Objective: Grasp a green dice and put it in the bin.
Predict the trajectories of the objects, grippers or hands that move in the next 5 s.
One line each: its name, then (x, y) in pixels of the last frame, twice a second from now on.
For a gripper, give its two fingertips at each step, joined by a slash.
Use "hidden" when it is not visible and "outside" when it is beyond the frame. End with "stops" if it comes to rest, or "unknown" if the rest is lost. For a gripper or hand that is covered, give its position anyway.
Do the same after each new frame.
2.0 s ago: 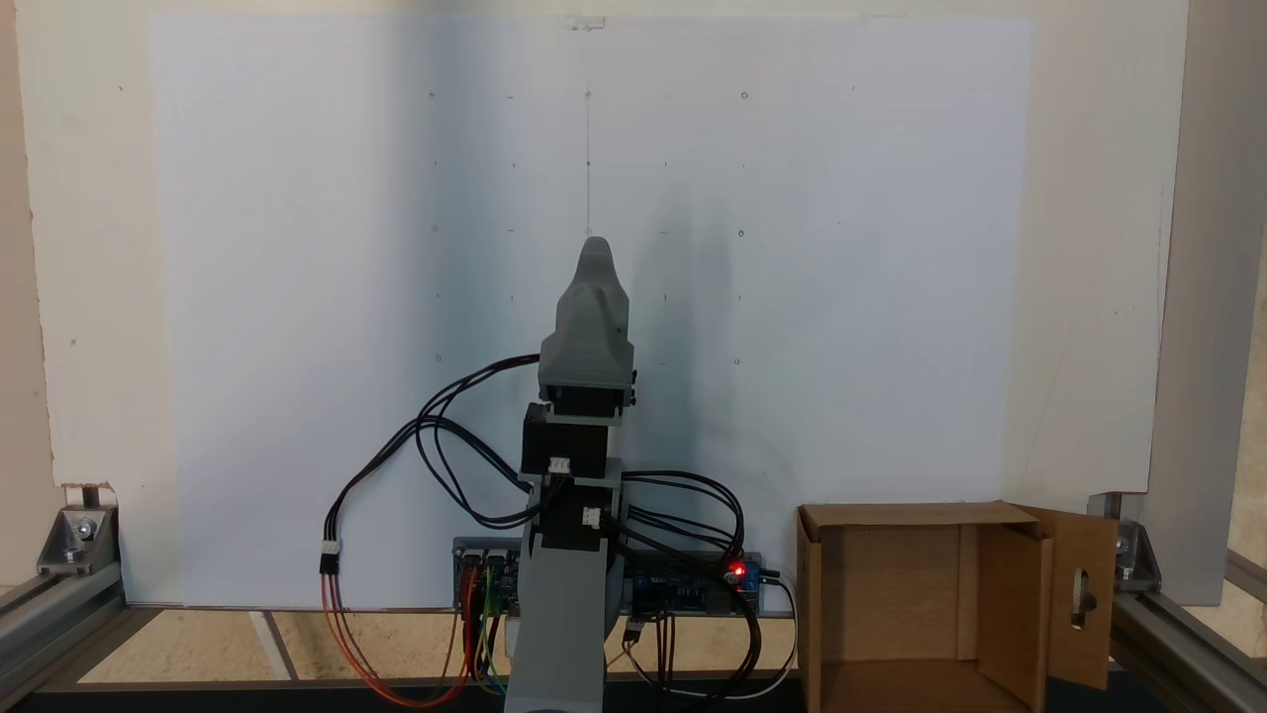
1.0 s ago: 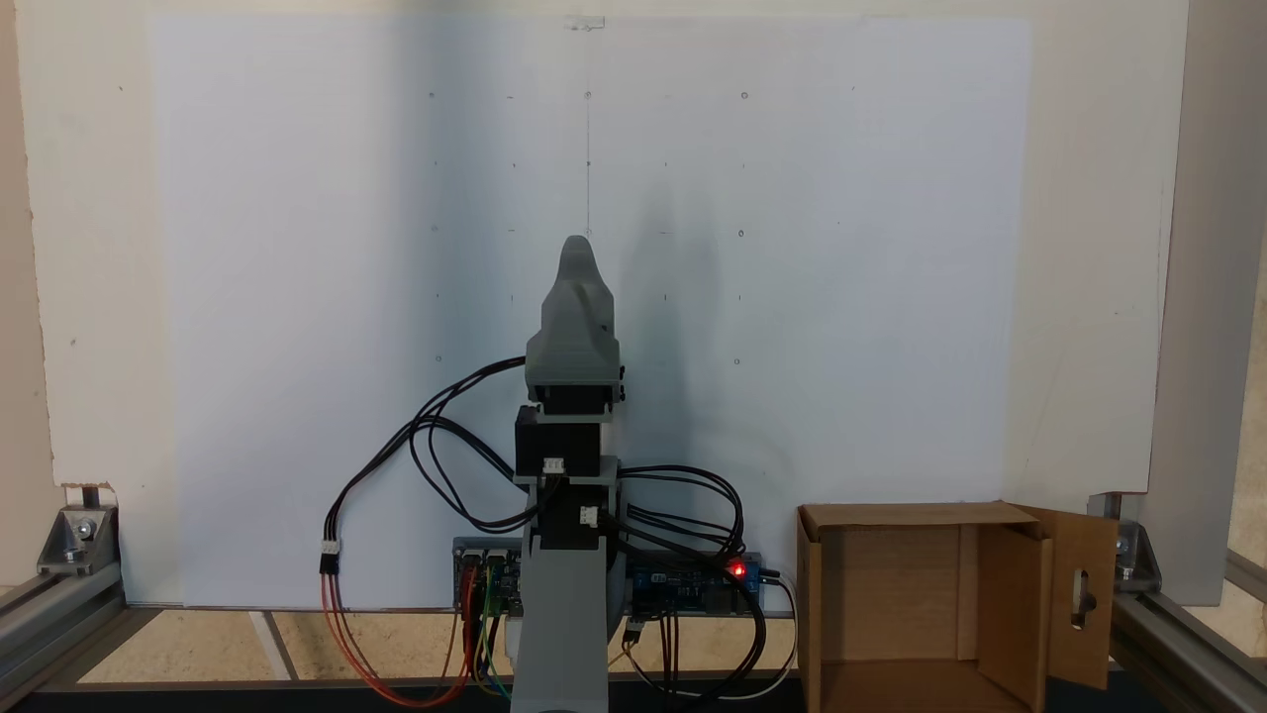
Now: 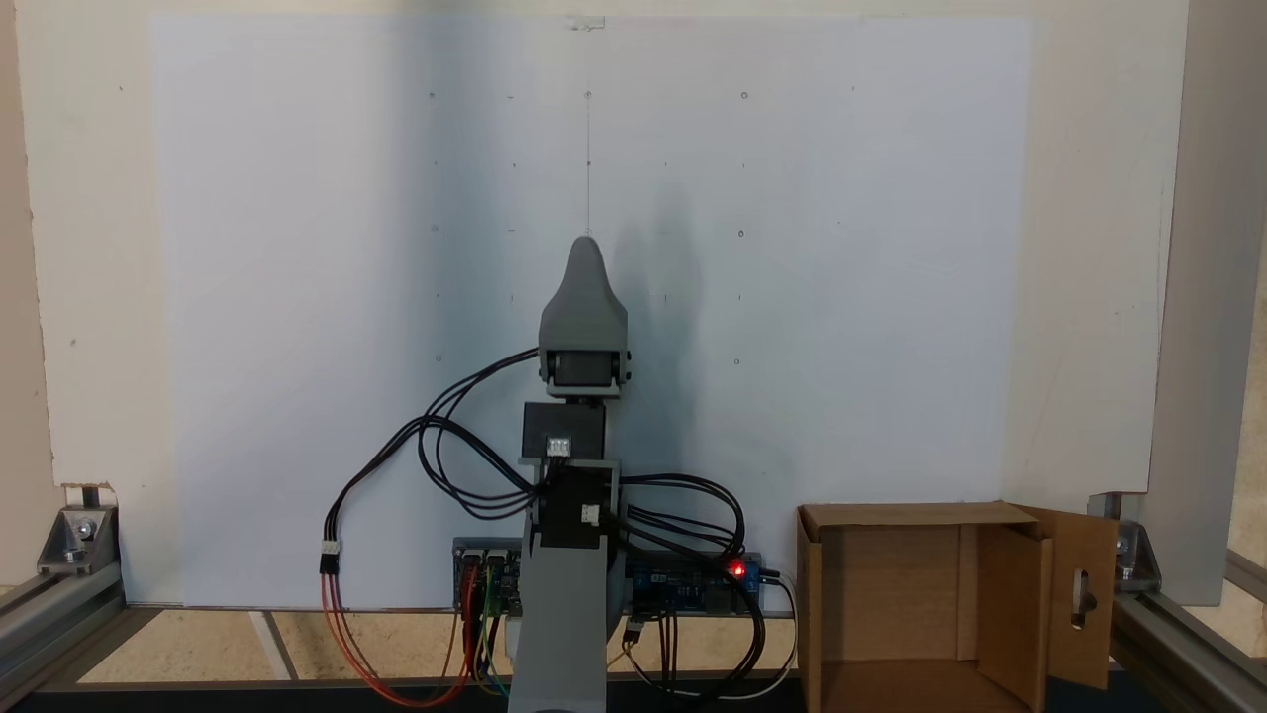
grey robot gripper: (584, 244)/(584, 240) (590, 186)/(590, 172) (566, 345)/(562, 281) (586, 384)/(590, 299) (578, 394)/(582, 315) (573, 407)/(576, 331) (572, 408)/(572, 333) (573, 401)/(573, 323) (574, 395)/(575, 318) stops

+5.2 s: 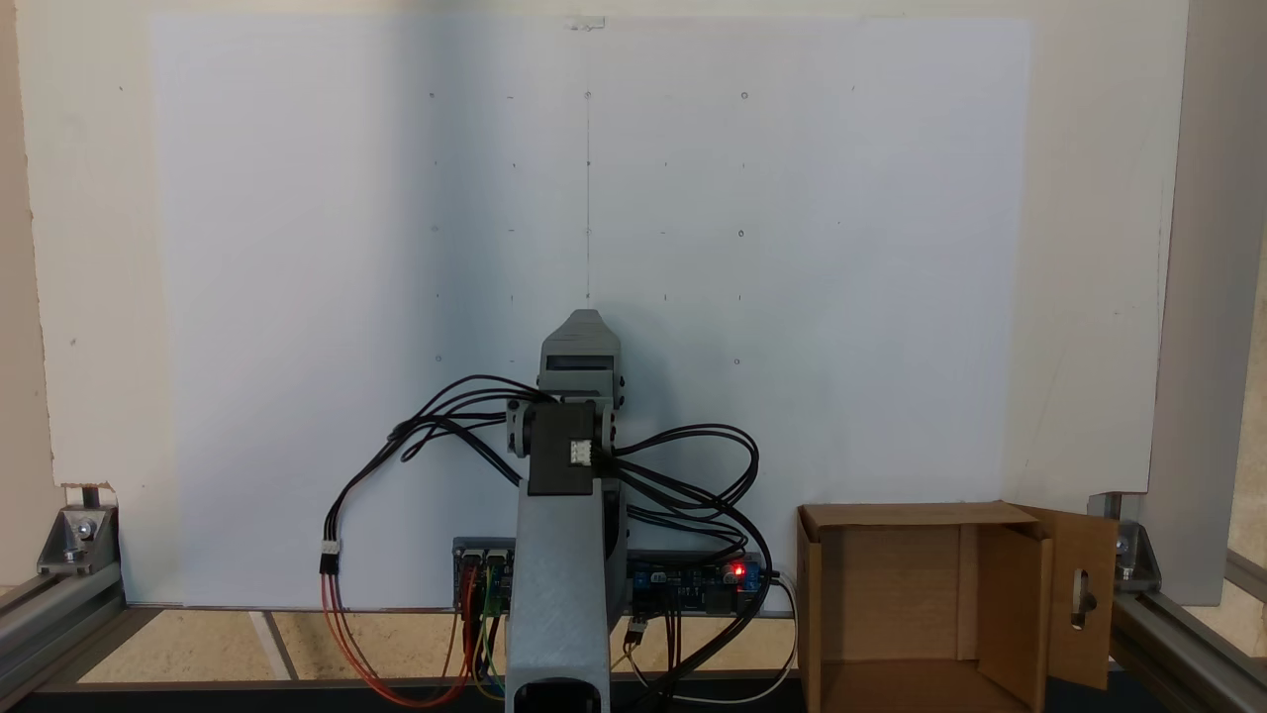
green dice: hidden hidden hidden hidden hidden (751, 400) (821, 479) (891, 559) (913, 600) stops
grey robot gripper: (582, 390)/(584, 311) (582, 388)/(585, 321) (582, 386)/(586, 331) (579, 381)/(583, 336) (599, 369)/(609, 319) (734, 419)/(780, 377) (801, 495)/(870, 470) (868, 572)/(960, 563) (898, 456)/(997, 425) (722, 221)/(735, 195) (512, 197)/(507, 183)

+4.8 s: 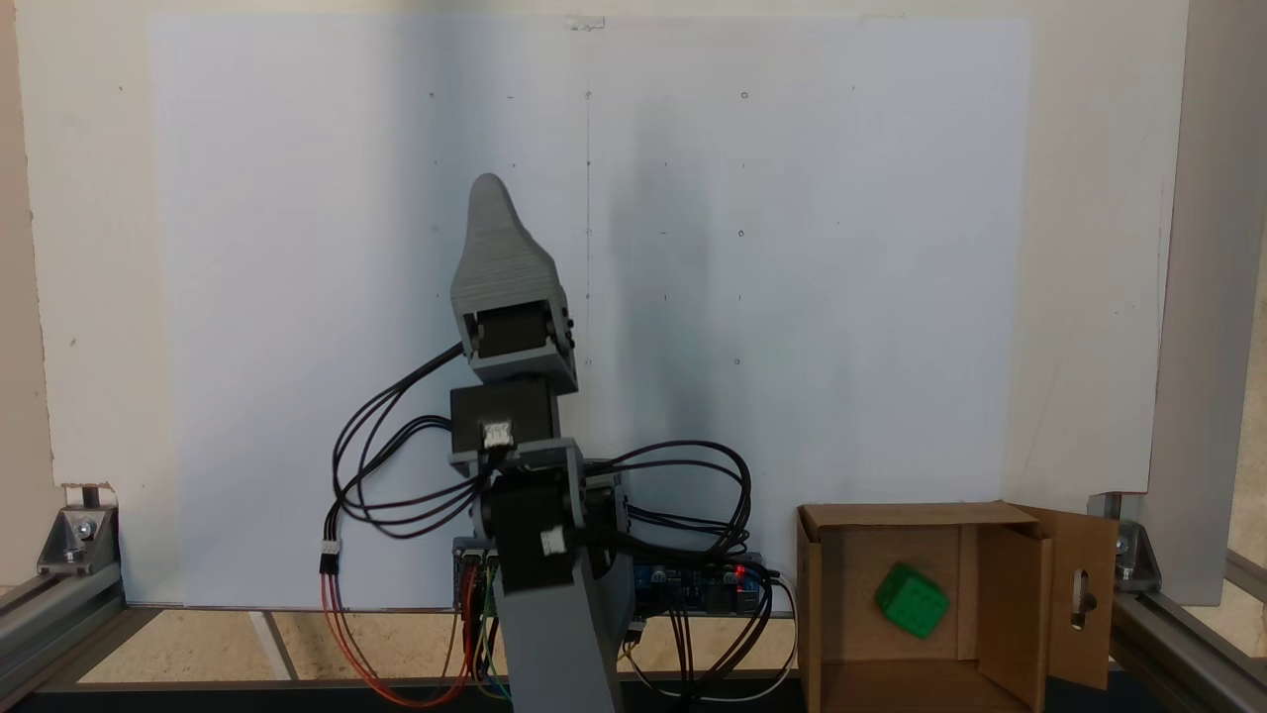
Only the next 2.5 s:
grey robot gripper: (493, 194)/(487, 176) (541, 200)/(538, 194) (584, 214)/(581, 225) (617, 240)/(613, 279) (597, 242)/(590, 291) (571, 242)/(560, 291)

